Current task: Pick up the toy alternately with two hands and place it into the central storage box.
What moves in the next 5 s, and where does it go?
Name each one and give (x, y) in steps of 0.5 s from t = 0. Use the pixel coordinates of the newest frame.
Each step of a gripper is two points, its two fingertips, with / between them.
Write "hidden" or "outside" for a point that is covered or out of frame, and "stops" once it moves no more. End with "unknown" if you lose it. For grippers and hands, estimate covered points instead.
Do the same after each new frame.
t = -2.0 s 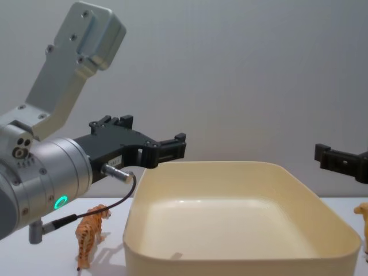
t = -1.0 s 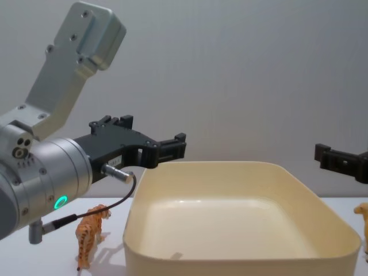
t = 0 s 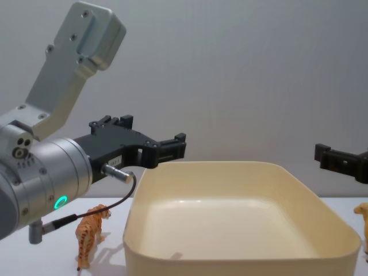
robot's right gripper: (317, 148)/outside (317, 148)/outside (335, 155)/outside outside outside outside outside outside outside outside (340, 128)/(356, 124)

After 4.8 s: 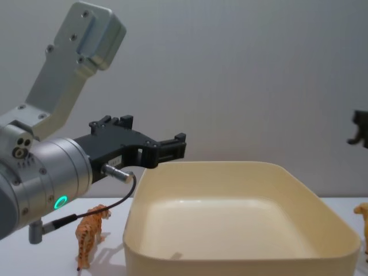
yellow toy sheep: (367, 227) (367, 227) (367, 227) (367, 227) (367, 227) (367, 227) (367, 227) (365, 227) (360, 228) (357, 222) (352, 200)
black toy animal: (367, 130) (305, 140) (267, 263) (264, 264) stops
robot's right gripper: (365, 134)/outside (294, 140)/(309, 135) (234, 169)/(266, 156) (269, 151)/(308, 137) (366, 158)/outside outside outside (360, 238)/outside (340, 236)/outside (344, 233)/(360, 228) (345, 207)/(360, 202)

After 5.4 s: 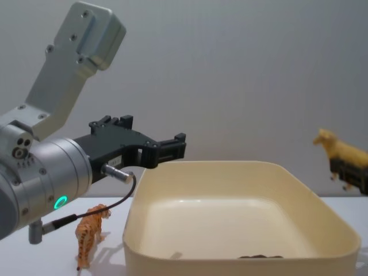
orange toy tiger: (91, 233) (91, 233) (91, 233) (91, 233) (91, 233) (91, 233) (91, 233) (91, 233) (91, 233) (91, 232) (89, 211)
yellow toy sheep: (344, 156) (300, 125) (262, 228) (244, 236) stops
robot's left gripper: (127, 124)/(176, 141) (127, 124)/(176, 141) (127, 124)/(176, 141) (127, 124)/(176, 141) (117, 132)/(166, 149) (72, 161)/(124, 172) (52, 193)/(104, 201) (63, 210)/(110, 218) (67, 232)/(109, 239) (76, 241)/(100, 244) (78, 229)/(92, 232)
robot's right gripper: (332, 162)/(347, 155) (287, 130)/(300, 123) (242, 146)/(265, 131) (269, 140)/(300, 122) (301, 132)/(334, 116) (311, 129)/(344, 114) (314, 128)/(347, 113) stops

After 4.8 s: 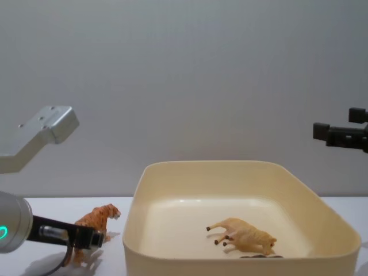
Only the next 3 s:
orange toy tiger: (92, 231) (85, 181) (99, 128) (136, 125) (174, 156) (179, 203) (181, 231)
robot's left gripper: (81, 242)/(94, 244) (73, 192)/(87, 194) (88, 140)/(101, 144) (124, 135)/(136, 139) (161, 156)/(171, 161) (181, 176)/(204, 190) (185, 181)/(212, 199)

